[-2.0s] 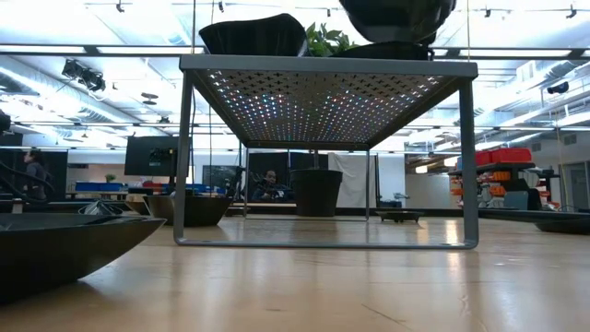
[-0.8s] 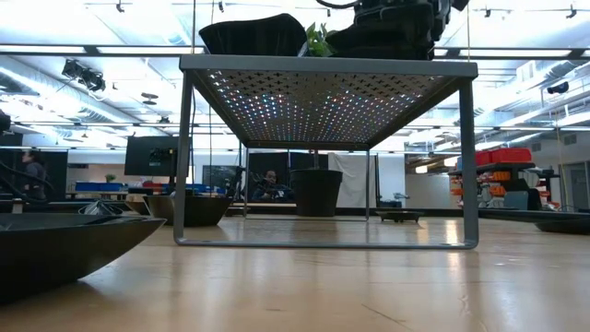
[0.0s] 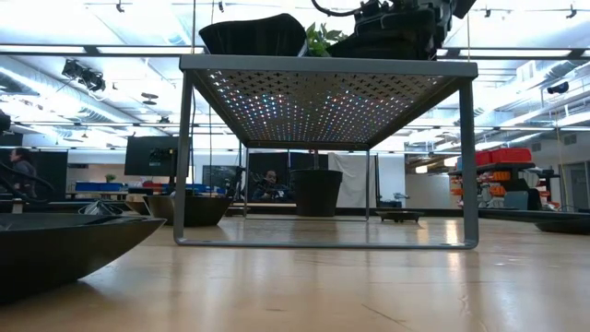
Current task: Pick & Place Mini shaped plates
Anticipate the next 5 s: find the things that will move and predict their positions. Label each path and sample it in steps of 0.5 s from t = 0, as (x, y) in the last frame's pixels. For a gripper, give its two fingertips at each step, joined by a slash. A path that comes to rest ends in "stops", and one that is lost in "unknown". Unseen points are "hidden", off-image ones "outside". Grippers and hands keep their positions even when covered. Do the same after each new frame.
black curved plate: (380, 47) (381, 45) (383, 33) (385, 31) (384, 48) (383, 53) stops
robot's right gripper: (389, 77)/(389, 80) (389, 74)/(390, 76) (390, 66)/(391, 69) (395, 69)/(396, 72) (391, 65)/(393, 72) (387, 47)/(391, 75) (393, 35)/(395, 63) (408, 63)/(408, 66) (407, 63)/(407, 64) (407, 48)/(407, 48) (402, 63)/(402, 63)

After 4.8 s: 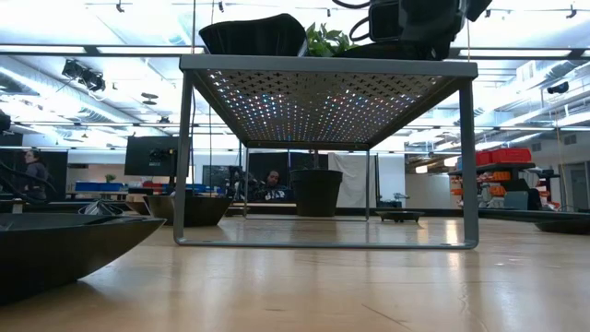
robot's right gripper: (403, 58)/(403, 58) (408, 56)/(408, 56) (408, 59)/(408, 59) (406, 71)/(406, 71) (410, 66)/(410, 66) (407, 85)/(407, 85) (408, 115)/(408, 115) (424, 168)/(430, 172) (413, 194)/(427, 199) (406, 207)/(419, 211) (408, 215)/(420, 218)

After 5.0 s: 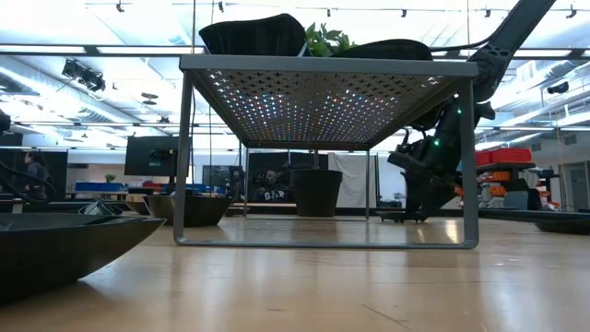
small black footed plate: (400, 217) (398, 217) (397, 216) (396, 209) (396, 199) hidden hidden hidden hidden hidden hidden
robot's right gripper: (408, 215)/(420, 218) (409, 215)/(415, 217) (411, 216)/(412, 216) (407, 206)/(407, 206) (420, 188)/(420, 188) (435, 151)/(435, 151) (405, 76)/(405, 76) (377, 43)/(377, 43) (359, 80)/(359, 80) (348, 94)/(348, 94) (352, 115)/(352, 115)

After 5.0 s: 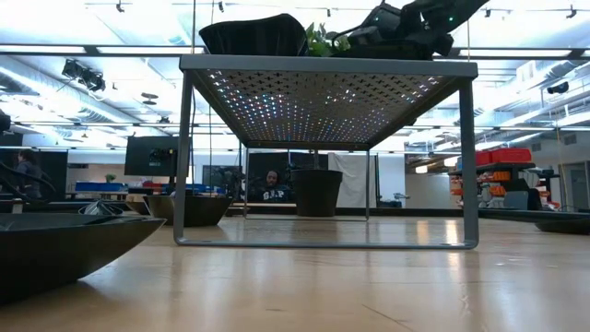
robot's right gripper: (352, 115)/(352, 115) (353, 120)/(353, 120) (355, 124)/(355, 124) (355, 121)/(355, 121) (358, 124)/(358, 124) (362, 128)/(362, 128) (361, 127)/(362, 128) (358, 126)/(359, 127) (357, 124)/(361, 130) (361, 122)/(366, 132) (393, 91)/(398, 103)

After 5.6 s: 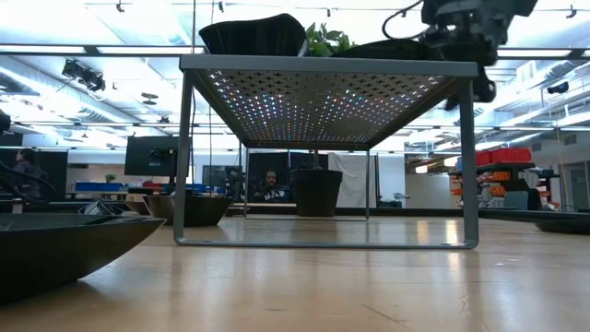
robot's right gripper: (444, 98)/(449, 109) (504, 145)/(509, 154) (559, 149)/(559, 153) (584, 171)/(580, 171) (578, 185)/(572, 182) (586, 198)/(579, 194) outside outside (570, 184)/outside (573, 178)/outside outside

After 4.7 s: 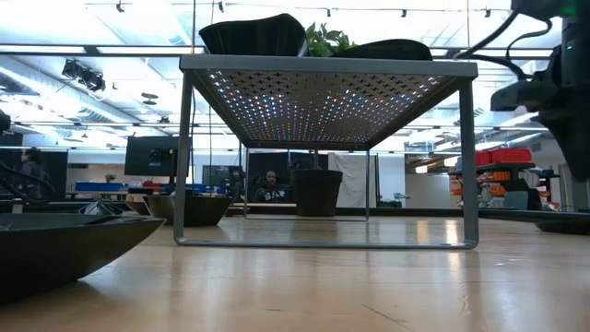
small black oval dish: (568, 226) (569, 225) (571, 223) (570, 222) (561, 222) (550, 224) (536, 224) (521, 223) (517, 222) stops
robot's right gripper: (582, 179)/outside outside outside outside (584, 221)/outside (575, 223)/outside (546, 219)/(574, 222) (514, 211)/(545, 218) (525, 205)/(555, 210) (512, 199)/(542, 204) (513, 216)/(543, 222)

